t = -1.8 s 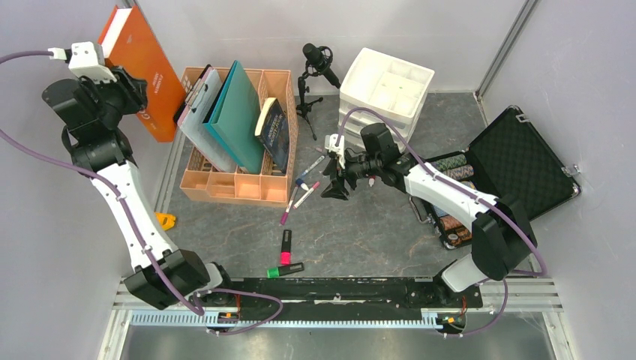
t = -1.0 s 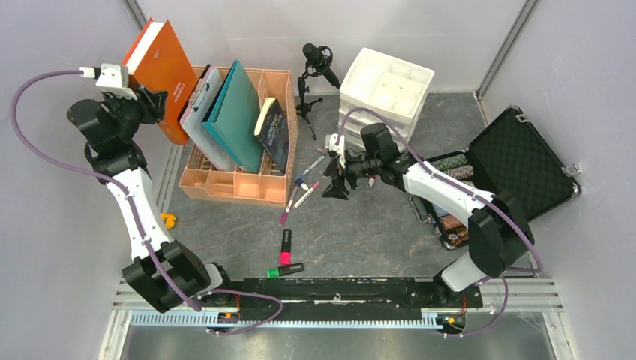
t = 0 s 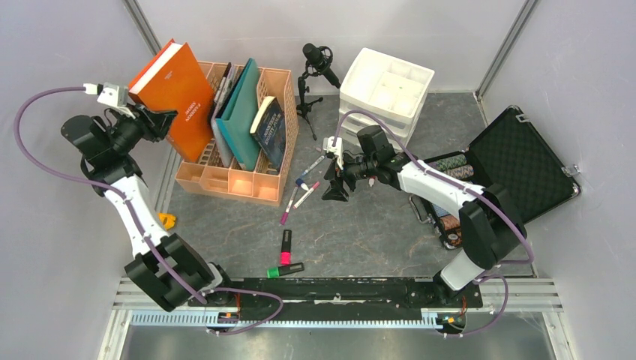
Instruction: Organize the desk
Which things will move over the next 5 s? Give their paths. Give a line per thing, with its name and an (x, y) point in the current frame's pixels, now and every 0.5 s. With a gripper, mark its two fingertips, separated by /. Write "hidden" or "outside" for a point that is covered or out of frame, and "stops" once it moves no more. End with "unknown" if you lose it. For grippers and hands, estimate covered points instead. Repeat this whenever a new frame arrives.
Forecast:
orange book: (177, 98) (164, 95) (155, 92) (169, 87) (171, 91) (169, 97) (160, 101) (166, 101) (175, 96) (185, 100) (193, 113)
robot's left gripper: (165, 107)/(176, 111) (147, 103)/(161, 105) (140, 99)/(154, 101) (155, 93)/(168, 96) (154, 100)/(167, 102) (154, 103)/(166, 105) (142, 106)/(155, 108) (148, 107)/(160, 110) (156, 101)/(169, 104) (174, 100)/(186, 103) (188, 124)/(198, 126)

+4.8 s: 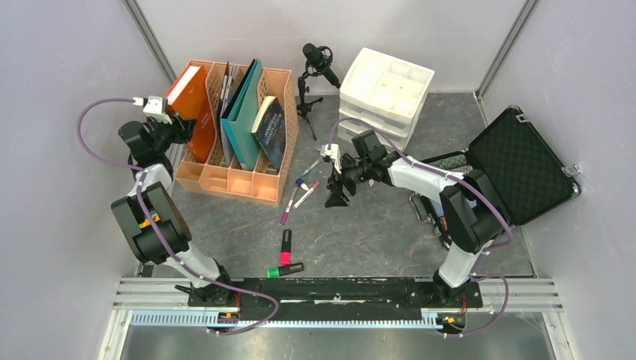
orange book: (193, 111) (193, 116) (193, 118) (193, 118) (193, 118) (191, 117) (184, 112) (172, 117) (171, 121) (171, 124) (169, 127)
peach file organizer: (237, 134) (237, 134) (237, 134) (237, 134) (237, 134) (237, 134) (233, 134) (223, 138) (221, 140) stops
teal folder: (241, 114) (241, 114) (241, 114) (241, 114) (241, 114) (241, 114) (236, 116) (224, 120) stops
gray clipboard: (226, 115) (226, 115) (226, 115) (226, 115) (225, 115) (224, 115) (217, 114) (203, 117) (204, 119) stops
dark blue book: (269, 132) (269, 132) (269, 132) (269, 132) (269, 132) (269, 132) (263, 134) (251, 138) stops
robot's left gripper: (184, 117)/(195, 119) (183, 129)/(204, 132) (173, 147)/(200, 155) (218, 168)/(236, 183) (220, 172)/(233, 183) (230, 177)/(230, 178) (220, 177)/(220, 177) (208, 184)/(208, 184) (211, 186)/(211, 186) (208, 188)/(213, 190) (202, 211)/(222, 217)
robot's right gripper: (325, 205)/(327, 188) (327, 202)/(329, 185) (336, 201)/(339, 182) (339, 205)/(342, 187) (341, 205)/(344, 187) (341, 204)/(344, 186) (341, 204)/(344, 186) (327, 187)/(330, 170) (301, 171)/(305, 153) (278, 136)/(283, 124) (273, 125)/(276, 118)

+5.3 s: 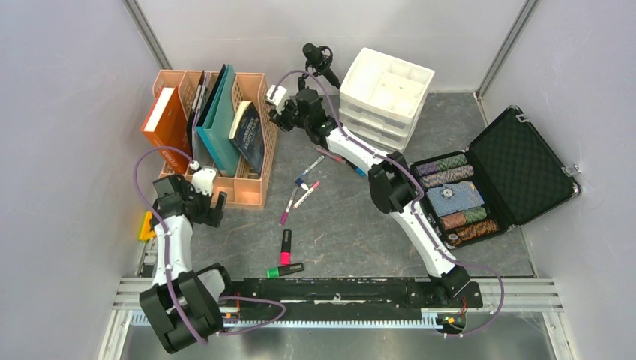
white plastic drawer unit: (384, 103) (384, 103) (384, 103) (384, 103) (384, 103) (384, 103) (384, 103) (384, 106) (382, 115) (379, 128) (378, 130)
small red bottle with white tip: hidden (372, 178) (372, 178) (372, 178) (372, 178) (372, 178) (372, 178) (372, 178) (372, 178) (364, 186) (362, 188)
robot's left gripper: (196, 207)/(221, 215) (200, 198)/(226, 209) (218, 181)/(241, 196) (243, 170)/(264, 187) (246, 167)/(267, 183) (247, 167)/(268, 182) (248, 167)/(269, 182) (262, 161)/(282, 174) (304, 150)/(323, 153) (336, 151)/(349, 141) (351, 146)/(357, 136)
robot's right gripper: (268, 120)/(272, 112) (271, 123)/(280, 104) (324, 134)/(336, 110) (364, 103)/(381, 78) (371, 109)/(386, 87) (373, 114)/(385, 95) (375, 112)/(379, 105) (373, 113)/(375, 109) (370, 119)/(371, 117) (364, 133)/(365, 132) (361, 134)/(362, 133)

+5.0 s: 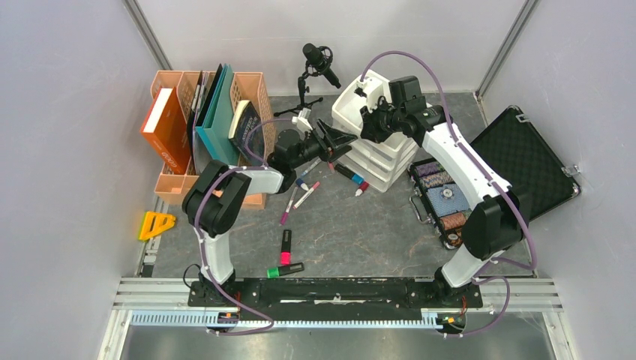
robot's left gripper: (352, 147)/(357, 137) (357, 148)/(359, 142) (362, 144)/(362, 140) (363, 144)/(363, 142) (359, 150)/(359, 150) (358, 152)/(358, 152) (357, 155)/(357, 151) (360, 151)/(360, 146) (359, 152)/(361, 146) (359, 149)/(361, 143) (361, 146)/(363, 140)

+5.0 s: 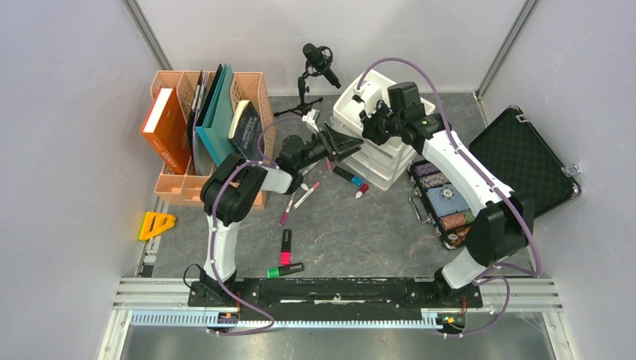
robot's left gripper: (361, 146)/(363, 141) (360, 144)/(363, 138) (362, 142)/(363, 136) (357, 149)/(357, 144) (350, 159)/(350, 154) (347, 156)/(352, 159) (318, 148)/(336, 164) (287, 181)/(301, 205) (272, 217)/(284, 239) (270, 221)/(280, 245) (258, 216)/(266, 243)
robot's right gripper: (365, 133)/(366, 132) (365, 133)/(366, 132) (365, 133)/(366, 132) (365, 133)/(366, 132) (366, 132)/(367, 131) (368, 131)/(368, 131) (370, 130)/(371, 129) (373, 129)/(381, 118) (374, 121)/(390, 102) (363, 136)/(375, 113) (336, 193)/(337, 169)

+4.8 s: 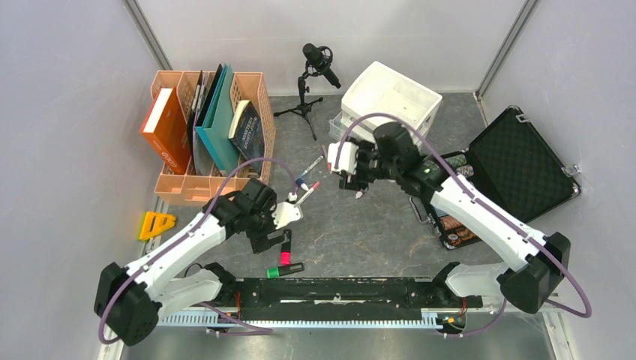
robot's left gripper: (261, 219)/(269, 245) (257, 213)/(266, 240) (258, 212)/(266, 240) (257, 211)/(266, 239) (257, 211)/(266, 238) (257, 210)/(266, 238) (257, 210)/(266, 237) (256, 209)/(266, 237) (257, 207)/(268, 234) stops
robot's right gripper: (341, 178)/(344, 152) (339, 194)/(341, 174) (341, 184)/(343, 166) (346, 187)/(345, 171) (352, 184)/(350, 169) (355, 183)/(353, 172) (358, 188)/(356, 180) (353, 194)/(352, 190) (330, 154)/(330, 150) (359, 123)/(360, 118) (362, 128)/(363, 124)

